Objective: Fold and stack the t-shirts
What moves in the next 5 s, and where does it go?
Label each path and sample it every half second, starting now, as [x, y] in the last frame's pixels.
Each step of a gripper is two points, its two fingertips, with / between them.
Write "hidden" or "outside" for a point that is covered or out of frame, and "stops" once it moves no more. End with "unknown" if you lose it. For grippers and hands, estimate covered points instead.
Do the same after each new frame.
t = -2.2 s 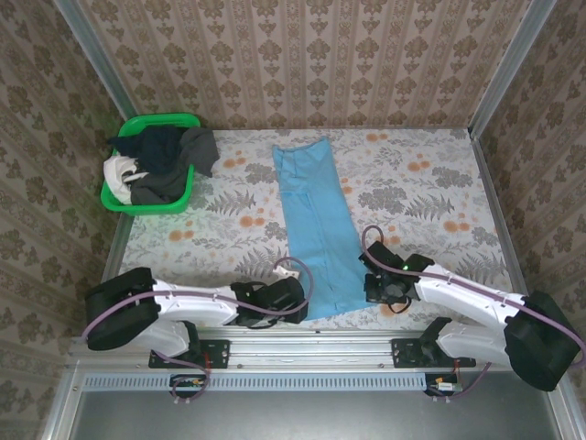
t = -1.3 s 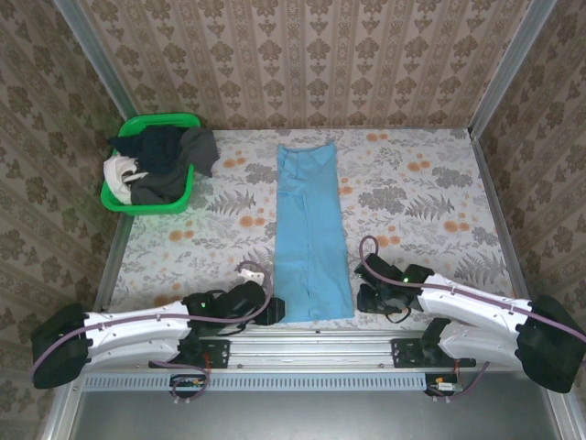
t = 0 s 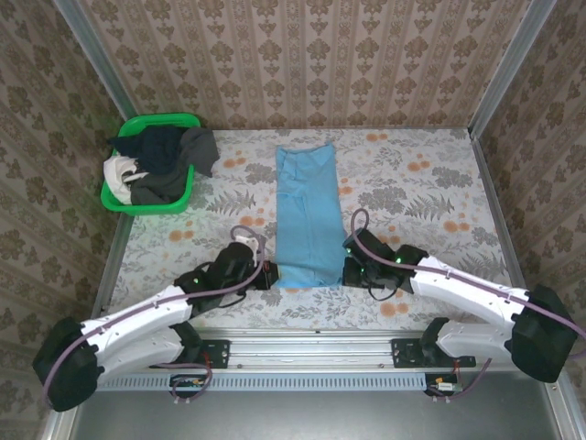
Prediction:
light blue t-shirt: [309, 218] [309, 206] [309, 201] stops
robot's left gripper: [278, 270]/[278, 270] [279, 225]/[279, 225] [275, 211]/[280, 209] [275, 194]/[281, 192] [260, 199]/[267, 196] [257, 213]/[267, 211] [282, 206]/[288, 206] [277, 185]/[283, 185] [269, 217]/[280, 216] [277, 232]/[289, 232] [273, 231]/[285, 231]
robot's right gripper: [348, 275]/[349, 275] [339, 220]/[340, 220] [332, 201]/[337, 203] [337, 196]/[347, 198] [313, 220]/[319, 220] [313, 186]/[319, 187] [325, 210]/[332, 210] [309, 206]/[316, 206] [317, 195]/[327, 196] [330, 229]/[342, 229] [334, 230]/[348, 229]

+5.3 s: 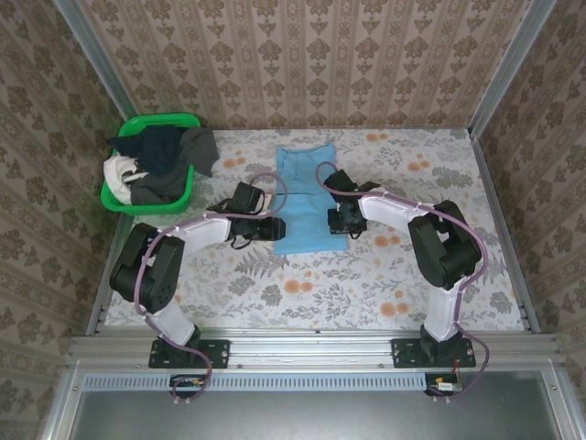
light blue t-shirt: [309, 201] [310, 204] [311, 206] [312, 206] [313, 207] [315, 210] [318, 218] stops
robot's left gripper: [269, 231]/[282, 231] [264, 230]/[277, 229] [276, 238]/[289, 238] [270, 234]/[283, 234] [281, 232]/[284, 232] [281, 229]/[281, 229] [283, 241]/[285, 241] [271, 239]/[288, 237] [286, 194]/[310, 195] [283, 199]/[297, 199] [262, 233]/[289, 234]
robot's right gripper: [336, 229]/[345, 229] [339, 230]/[340, 230] [340, 235]/[340, 235] [341, 235]/[341, 235] [343, 236]/[344, 236] [347, 241]/[348, 241] [350, 254]/[350, 254] [349, 246]/[362, 246] [350, 219]/[357, 220] [355, 218]/[366, 219] [346, 268]/[361, 270]

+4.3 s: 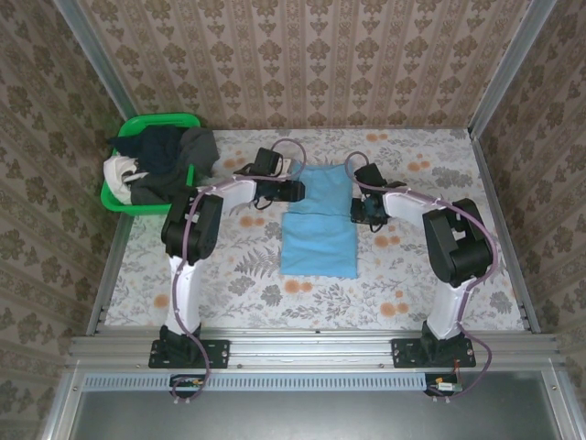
light blue t-shirt: [320, 222] [320, 222] [320, 222] [320, 222] [318, 223] [317, 214] [316, 203] [317, 195] [318, 193] [320, 191] [323, 190]
robot's left gripper: [287, 194]/[301, 195] [265, 207]/[289, 207] [269, 254]/[291, 255] [282, 267]/[295, 267] [286, 273]/[287, 273] [287, 238]/[287, 238] [291, 184]/[291, 184] [281, 172]/[288, 170] [284, 173]/[293, 171] [288, 175]/[295, 174] [271, 173]/[287, 171]
robot's right gripper: [356, 217]/[365, 218] [349, 252]/[363, 255] [344, 270]/[356, 272] [348, 272]/[352, 273] [351, 270]/[352, 270] [354, 239]/[355, 239] [347, 183]/[347, 183] [341, 166]/[346, 168] [333, 166]/[343, 169] [338, 164]/[349, 169] [326, 173]/[346, 176]

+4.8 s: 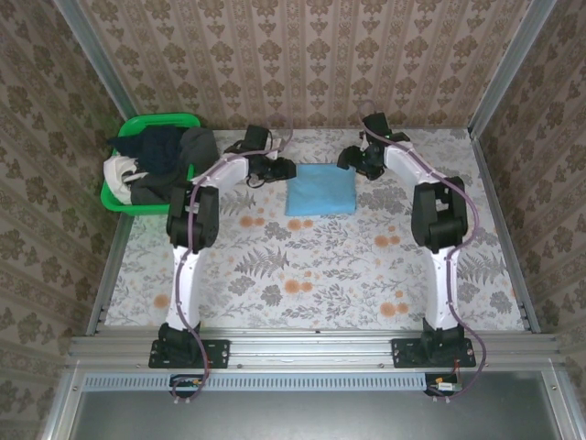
light blue t-shirt: [321, 190] [324, 191] [327, 192] [342, 184] [375, 174] [398, 167] [401, 167] [410, 167] [422, 168] [434, 169] [439, 170]
robot's left gripper: [286, 176]/[295, 174] [224, 191]/[252, 188] [188, 230]/[219, 223] [182, 244]/[214, 236] [179, 245]/[211, 236] [179, 245]/[211, 236] [181, 245]/[212, 235] [183, 248]/[213, 238] [184, 246]/[215, 237] [168, 232]/[201, 224] [183, 223]/[214, 223]
robot's right gripper: [341, 166]/[359, 172] [326, 202]/[346, 205] [318, 197]/[344, 198] [329, 196]/[354, 191] [394, 166]/[420, 168] [414, 170]/[440, 176] [357, 162]/[384, 158] [394, 169]/[419, 167] [408, 170]/[434, 169] [393, 177]/[427, 179] [391, 205]/[425, 207]

